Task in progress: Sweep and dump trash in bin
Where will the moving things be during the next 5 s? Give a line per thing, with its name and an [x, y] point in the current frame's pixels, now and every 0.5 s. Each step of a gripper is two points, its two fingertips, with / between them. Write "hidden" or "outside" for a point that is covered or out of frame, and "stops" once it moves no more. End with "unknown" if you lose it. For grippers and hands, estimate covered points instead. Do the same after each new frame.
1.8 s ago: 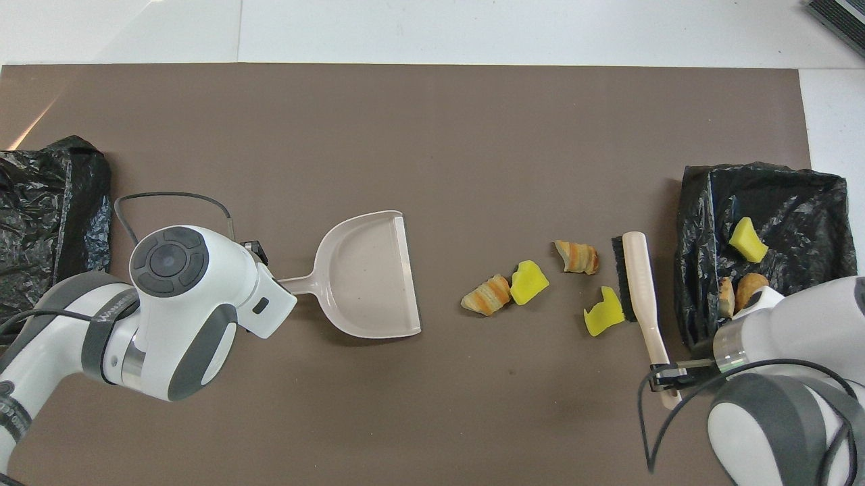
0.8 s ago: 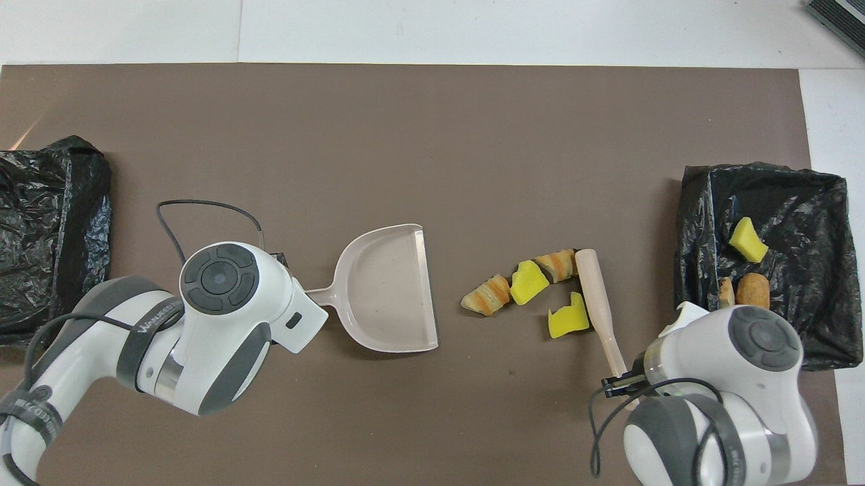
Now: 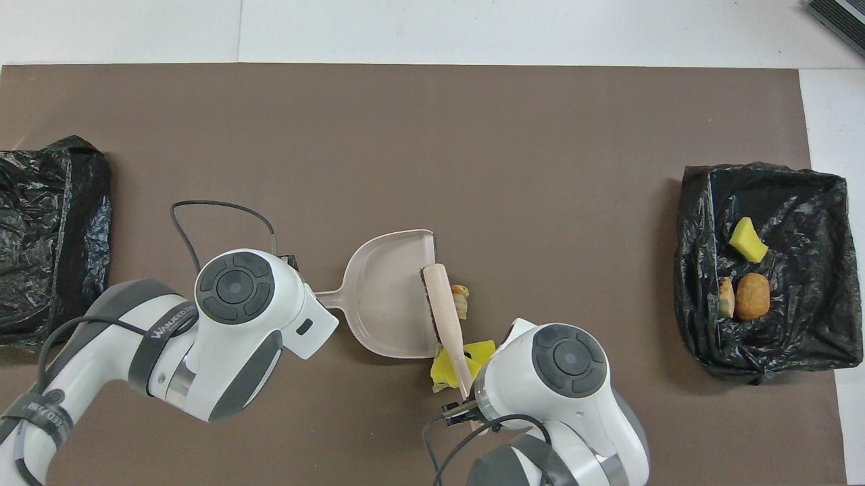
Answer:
beige dustpan: [383, 294] [376, 277] [346, 277] [353, 298] [380, 327] [387, 320] [387, 308] [377, 303] [366, 298] stops
beige hand brush: [450, 340] [436, 336] [491, 369] [510, 396] [492, 413] [444, 396] [415, 375] [446, 343] [504, 273] [502, 270] [413, 309]
striped croissant piece: [445, 374] hidden [450, 348] [450, 348] [436, 347] [392, 338] [363, 323] [364, 314] [358, 308] stops
yellow sponge piece: [450, 364] [459, 349] [464, 353] [466, 355] [452, 353] [404, 340] [366, 316] [385, 306] [384, 298] [385, 300] [375, 313]
yellow sponge piece: [477, 356] hidden [488, 363] [488, 363] [473, 358] [423, 343] [386, 330] [400, 318] [399, 309] [400, 310] [384, 330]
robot's left gripper: [296, 309]/[295, 291] [286, 295]/[285, 277] [237, 286]/[237, 267] [266, 337]/[266, 319] [293, 343]/[292, 325] [300, 334]/[300, 316] [296, 323]/[295, 305] [277, 320]/[276, 302] stops
robot's right gripper: [475, 409]/[460, 414] [469, 404]/[454, 409] [516, 450]/[499, 449] outside/[507, 483] [482, 476]/[466, 472] [407, 469]/[392, 468] [438, 447]/[422, 450] [488, 392]/[473, 396] [531, 332]/[517, 337] [496, 336]/[482, 340] [444, 373]/[430, 378]

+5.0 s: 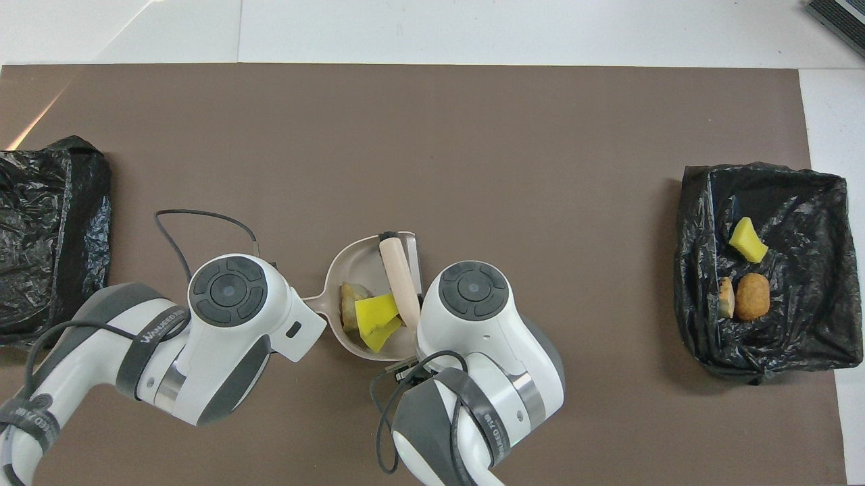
beige dustpan: [368, 297] [367, 290] [362, 286] [346, 278] [321, 256] [258, 236] [183, 236] [91, 254] [9, 249] hidden hidden
beige hand brush: [409, 311] [411, 312] [452, 314] [514, 323] [496, 360] [439, 410] [413, 434] [409, 438] [401, 439] [398, 432] [397, 429]
striped croissant piece: [353, 308] [357, 297] [352, 291] [335, 284] [310, 261] [249, 241] [177, 241] [92, 258] hidden hidden [15, 238]
striped croissant piece: hidden [419, 304] [412, 303] [392, 296] [367, 274] [303, 257] [227, 259] [137, 278] [25, 275] hidden [23, 292]
yellow sponge piece: [374, 313] [373, 308] [366, 304] [344, 296] [314, 274] [247, 256] [169, 257] [78, 274] hidden hidden [0, 267]
yellow sponge piece: [384, 331] [385, 328] [378, 324] [359, 317] [334, 296] [271, 280] [196, 282] [107, 302] hidden hidden [0, 288]
robot's left gripper: [278, 317]/[276, 300] [280, 310]/[278, 293] [277, 306]/[276, 289] [258, 298]/[257, 280] [233, 276]/[232, 258] [162, 253]/[162, 233] [61, 267]/[61, 247] outside outside outside outside
robot's right gripper: [443, 374]/[428, 379] [436, 386]/[420, 392] [481, 385]/[465, 389] [546, 383]/[531, 386] [520, 424]/[504, 426] outside outside outside outside outside outside

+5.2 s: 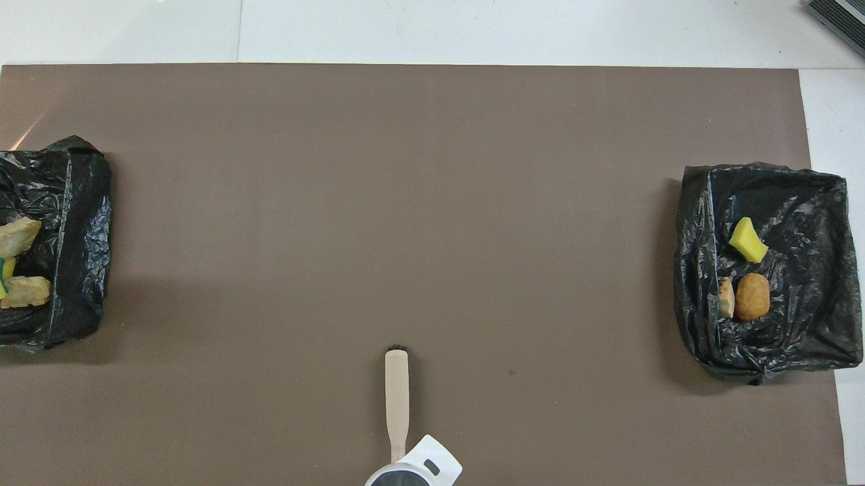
beige dustpan: hidden hidden hidden [0, 233] [11, 212] [74, 184] [208, 165] [343, 167] [386, 190] [416, 207] [416, 207]
striped croissant piece: [15, 238] [0, 234] [0, 225] [0, 225] hidden hidden hidden [0, 225] stops
robot's left gripper: outside outside outside outside outside [34, 281]/[8, 277] [211, 247]/[189, 248] [369, 252]/[351, 252] [418, 286]/[398, 286] [381, 249]/[329, 254] [288, 195]/[230, 205]
robot's right gripper: outside outside [488, 449]/[426, 438] [635, 391]/[566, 376] [709, 331]/[636, 320] [747, 285]/[668, 278] [766, 261]/[686, 258] [783, 254]/[704, 253] [799, 253]/[719, 249] stops

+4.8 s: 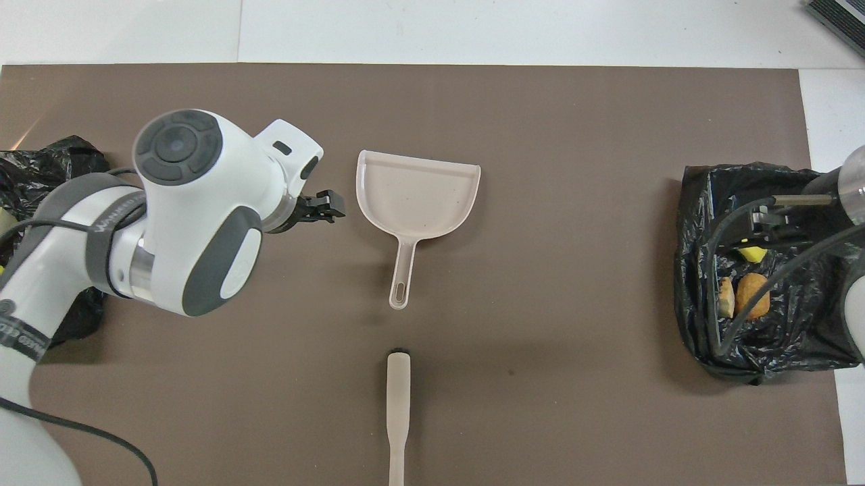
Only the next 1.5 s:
robot's left gripper: [329, 216]/[273, 224] [217, 192]/[154, 198] [144, 215]/[75, 212] [120, 234]/[48, 231]

